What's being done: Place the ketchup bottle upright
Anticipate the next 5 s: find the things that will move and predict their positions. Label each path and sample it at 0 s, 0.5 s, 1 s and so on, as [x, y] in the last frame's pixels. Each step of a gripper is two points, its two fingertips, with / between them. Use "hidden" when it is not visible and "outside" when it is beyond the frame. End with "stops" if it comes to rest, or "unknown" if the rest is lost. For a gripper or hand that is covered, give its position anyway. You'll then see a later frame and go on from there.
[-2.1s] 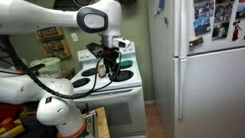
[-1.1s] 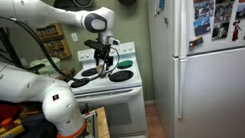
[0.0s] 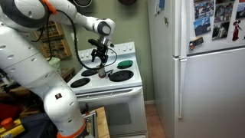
gripper: [101, 67]/[93, 63] [103, 66]/[98, 62] [105, 66]/[102, 62] [105, 68]/[102, 64] [103, 69]/[100, 65] [103, 70]/[100, 66] [101, 71]/[99, 68] [100, 71]/[99, 69] [102, 68]/[101, 67] [103, 68]/[101, 67] [104, 71]/[101, 70]

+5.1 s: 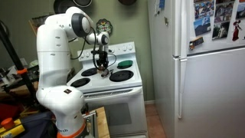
ketchup bottle: [103, 71] [102, 74] [102, 76] [103, 77] [103, 77] [103, 77] [103, 76] [103, 75] [104, 72] stops
gripper: [104, 71]/[100, 71] [104, 73]/[100, 72] [104, 75]/[100, 74] [107, 72]/[99, 71] [108, 71]/[101, 70] [110, 73]/[103, 73] [109, 74]/[104, 73] [110, 71]/[105, 71] [109, 64]/[104, 64] stops

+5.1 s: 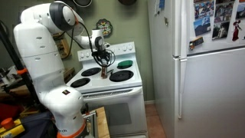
gripper: [108, 64]/[103, 64] [109, 63]/[101, 64] [108, 63]/[100, 63] [110, 66]/[102, 65] [113, 66]/[105, 65] [113, 67]/[106, 66] [114, 68]/[107, 68] [113, 68]/[109, 67] [111, 64]/[106, 63] [109, 64]/[104, 64] [108, 63]/[103, 63]

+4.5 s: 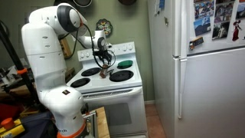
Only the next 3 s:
gripper: [109, 64]/[104, 64] [108, 63]/[103, 63] [107, 63]/[102, 63] [107, 64]/[102, 64] [108, 62]/[99, 63] [105, 60]/[97, 61] [101, 58]/[92, 58]

